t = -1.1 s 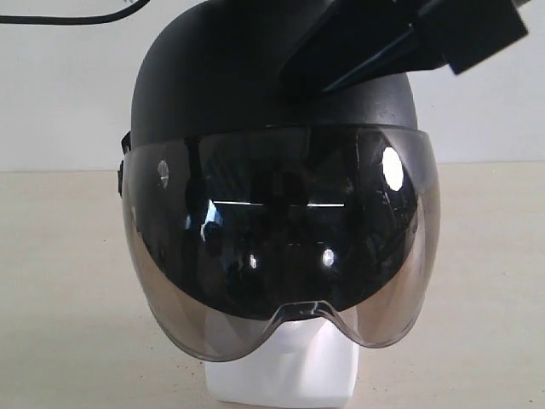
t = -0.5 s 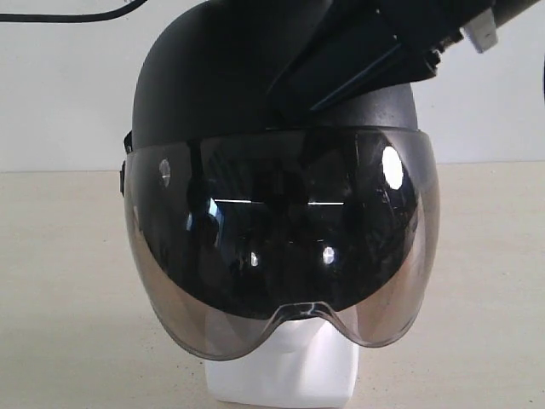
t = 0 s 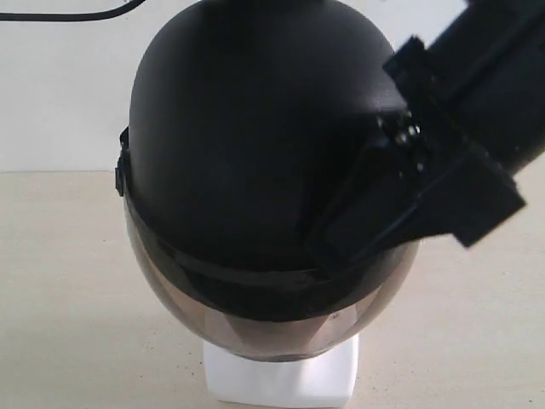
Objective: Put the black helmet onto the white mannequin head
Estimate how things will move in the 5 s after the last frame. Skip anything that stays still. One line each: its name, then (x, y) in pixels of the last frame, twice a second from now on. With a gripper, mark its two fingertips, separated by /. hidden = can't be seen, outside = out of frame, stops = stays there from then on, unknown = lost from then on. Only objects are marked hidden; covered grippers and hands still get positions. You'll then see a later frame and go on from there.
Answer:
right gripper: (310, 241)/(329, 266) (319, 153)/(337, 171) outside outside outside outside outside outside outside outside outside

